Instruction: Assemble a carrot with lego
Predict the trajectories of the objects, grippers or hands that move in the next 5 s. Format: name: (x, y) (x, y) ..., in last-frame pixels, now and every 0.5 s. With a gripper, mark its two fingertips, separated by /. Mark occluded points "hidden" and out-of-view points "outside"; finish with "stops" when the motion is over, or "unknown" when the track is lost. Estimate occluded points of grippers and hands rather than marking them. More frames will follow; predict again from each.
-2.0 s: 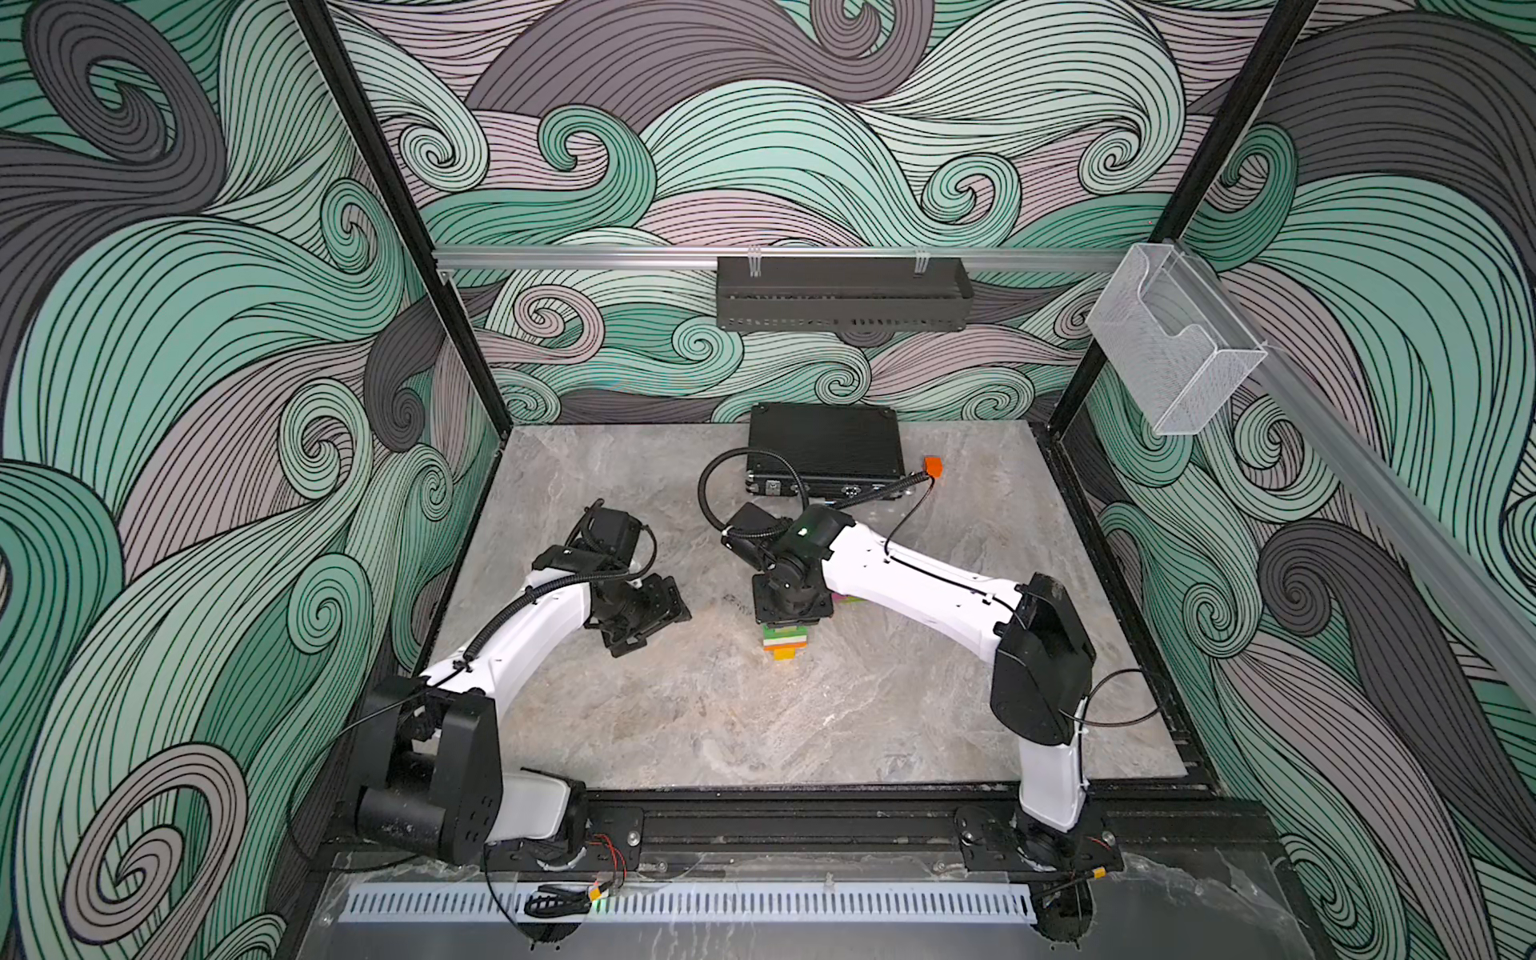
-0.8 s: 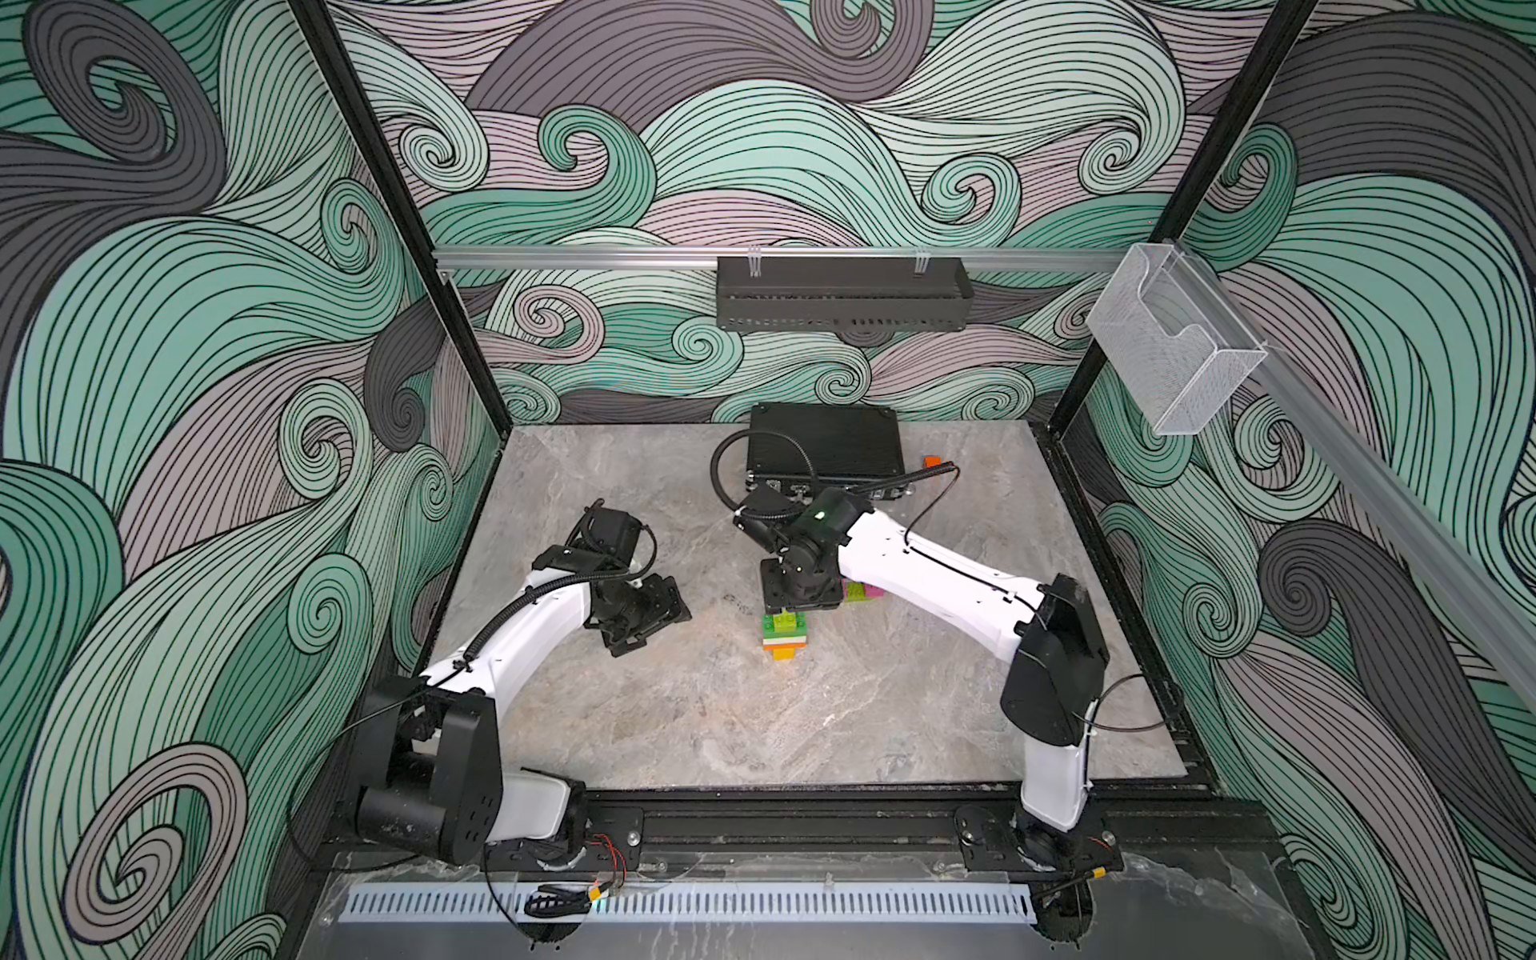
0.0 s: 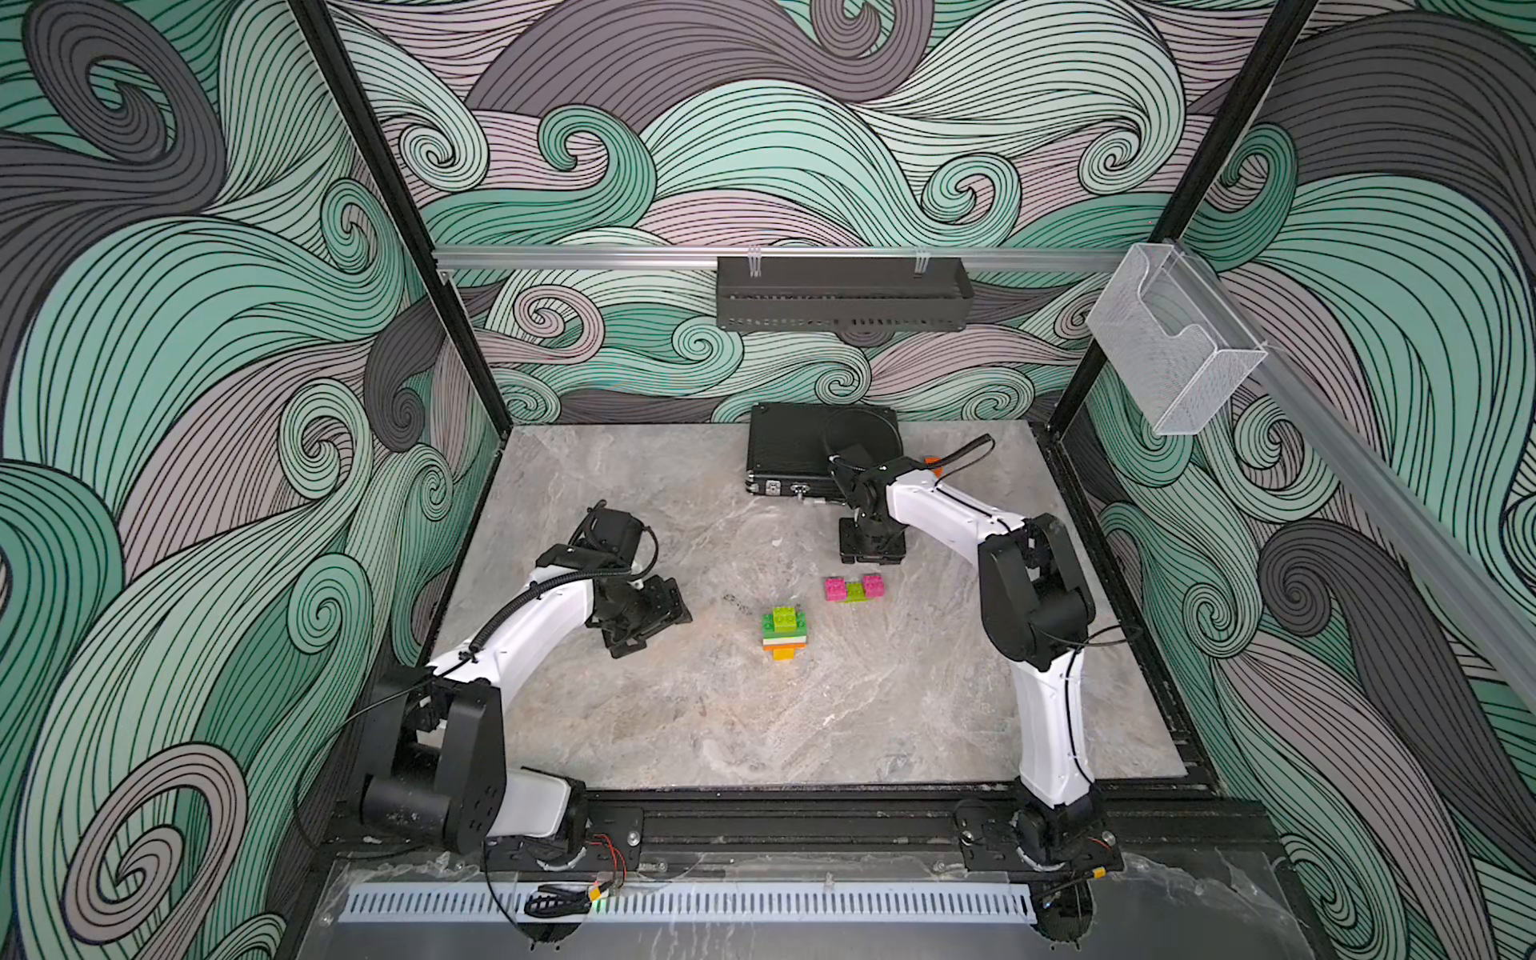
pink and lime lego piece: (854, 588) (854, 590) (854, 597) (854, 604) (854, 608) (854, 609) (855, 607) (857, 600) (850, 579) (810, 576) (789, 604)
robot's right gripper: (852, 559)/(880, 560) (849, 574)/(877, 577) (857, 593)/(887, 595) (846, 590)/(894, 575) (852, 612)/(880, 583) (846, 620)/(865, 594) (847, 614)/(859, 596) (849, 611)/(858, 599) (844, 580)/(854, 567) (812, 583)/(818, 566) (787, 618)/(787, 600)

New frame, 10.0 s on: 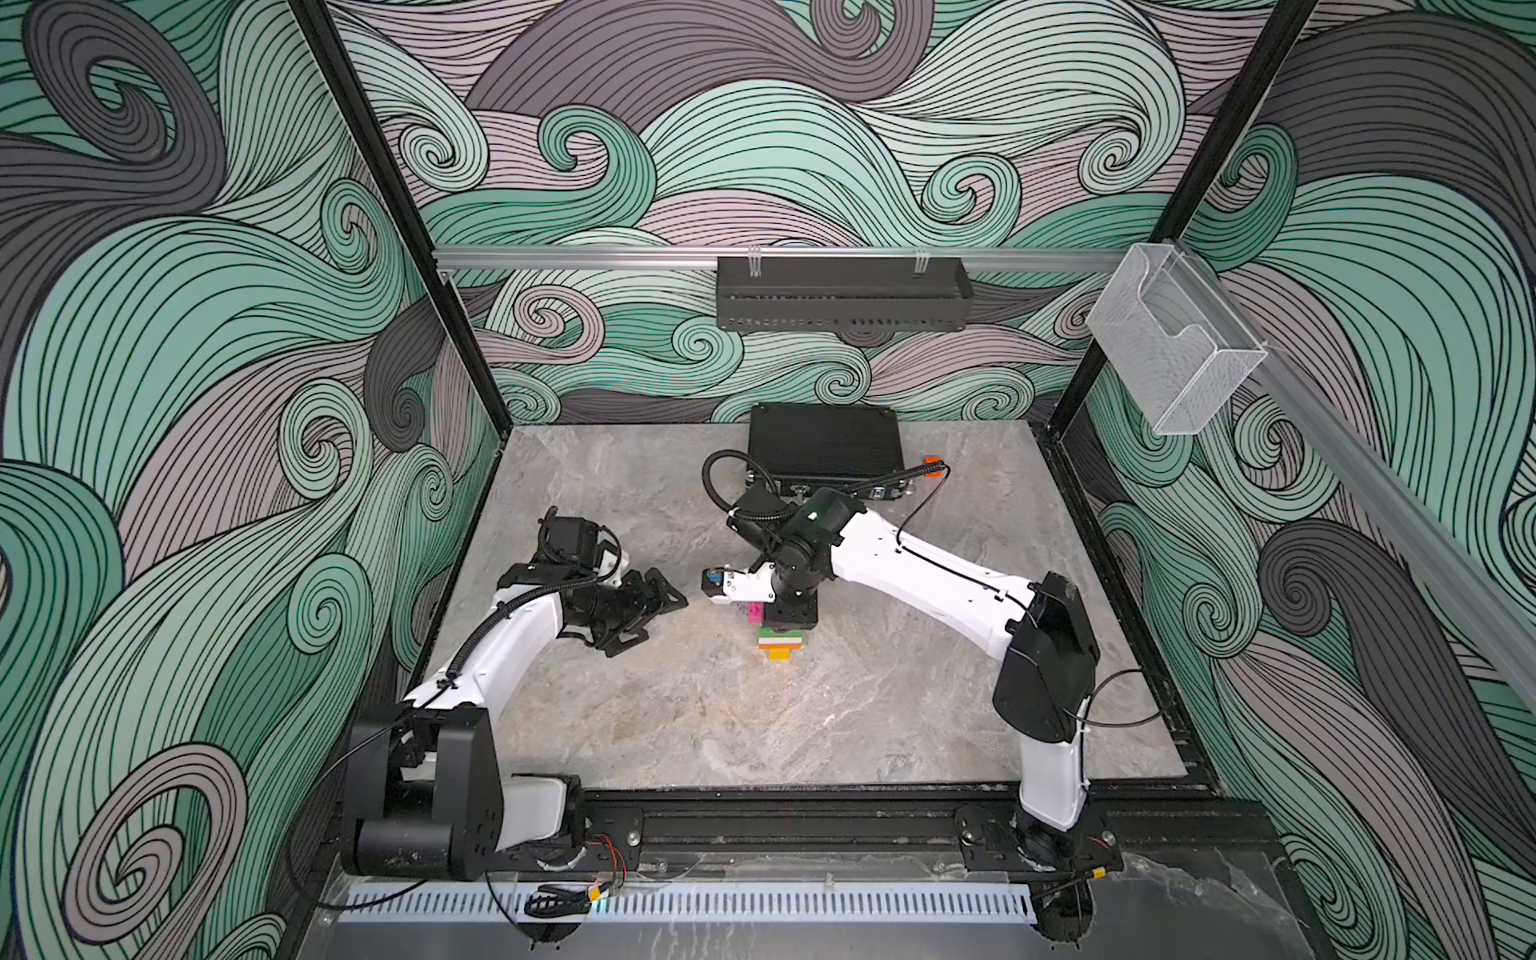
robot's right gripper: (779, 629)/(779, 597) (805, 612)/(818, 560) (809, 648)/(833, 595) (789, 644)/(807, 591) (781, 646)/(796, 598) (773, 638)/(789, 593) (774, 639)/(788, 597) (770, 646)/(782, 609) (769, 641)/(780, 610) (771, 634)/(777, 616) (773, 628)/(778, 615)

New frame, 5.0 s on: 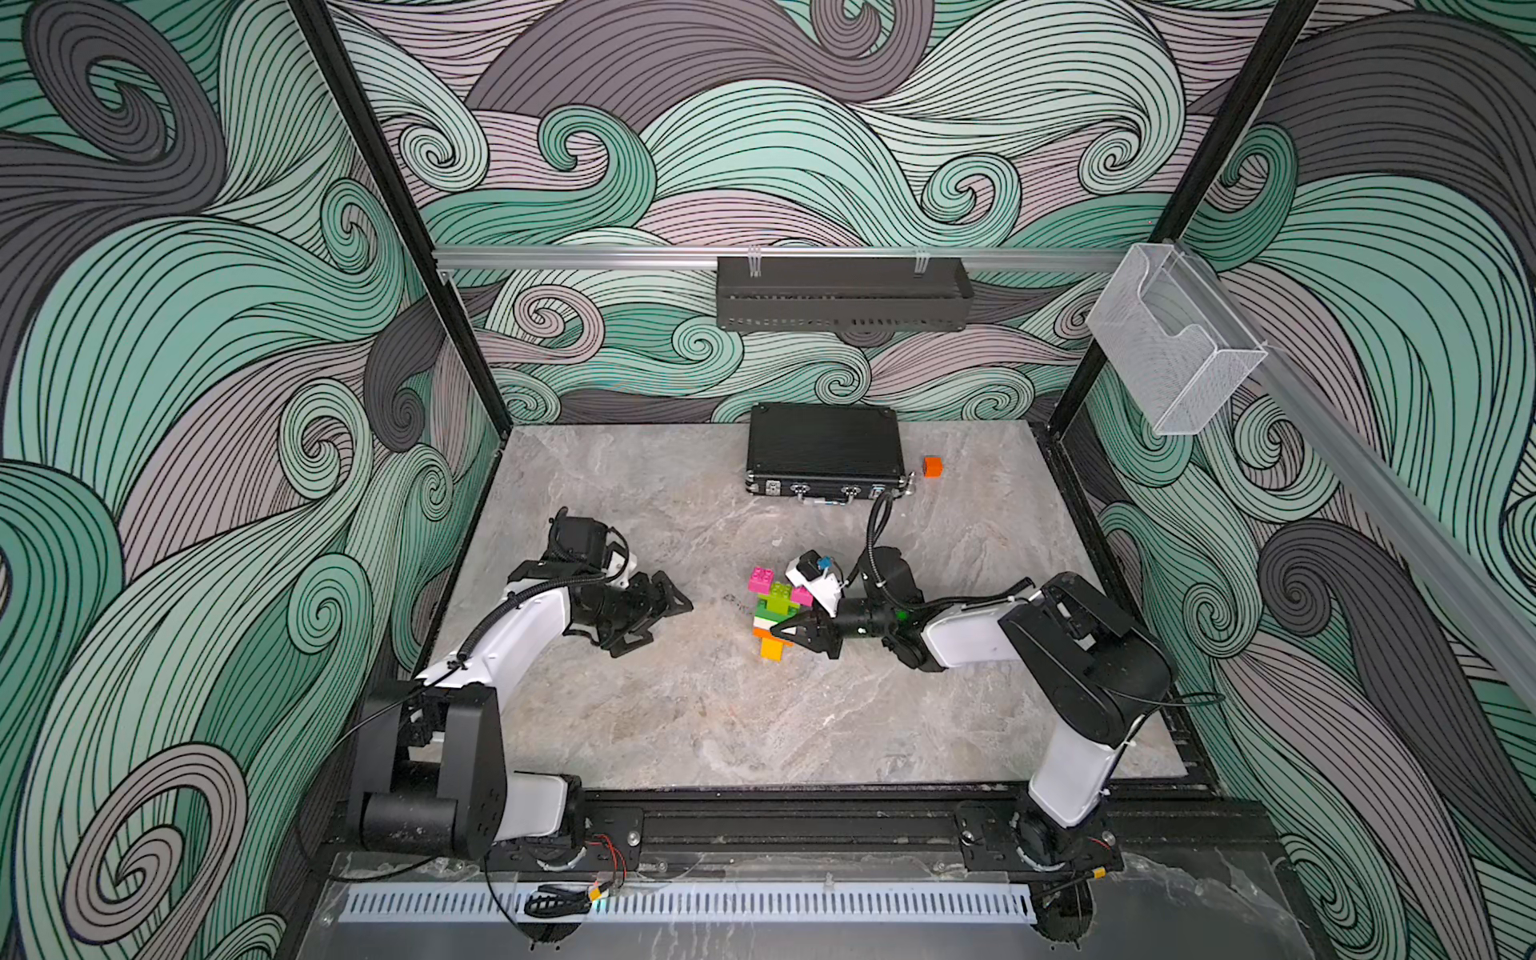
orange, white and green lego stack: (773, 629) (776, 623) (779, 636) (781, 652) (782, 662) (786, 663) (794, 663) (808, 660) stops
pink and lime lego piece: (780, 590) (785, 576) (784, 586) (782, 602) (780, 614) (783, 615) (793, 615) (810, 615) stops
robot's left gripper: (655, 637)/(691, 608) (655, 637)/(691, 608) (655, 636)/(691, 607) (654, 635)/(691, 606) (654, 635)/(691, 606) (654, 635)/(691, 606) (654, 634)/(691, 605) (654, 634)/(690, 605) (642, 625)/(684, 599) (579, 571)/(634, 557) (548, 573)/(603, 562)
robot's right gripper: (773, 628)/(778, 615) (777, 619)/(781, 611) (779, 637)/(783, 635) (780, 653)/(784, 655) (780, 659)/(784, 663) (780, 660)/(790, 669) (786, 646)/(804, 663) (800, 650)/(832, 660) (825, 649)/(867, 649) (906, 568)/(957, 564) (944, 557)/(1000, 554)

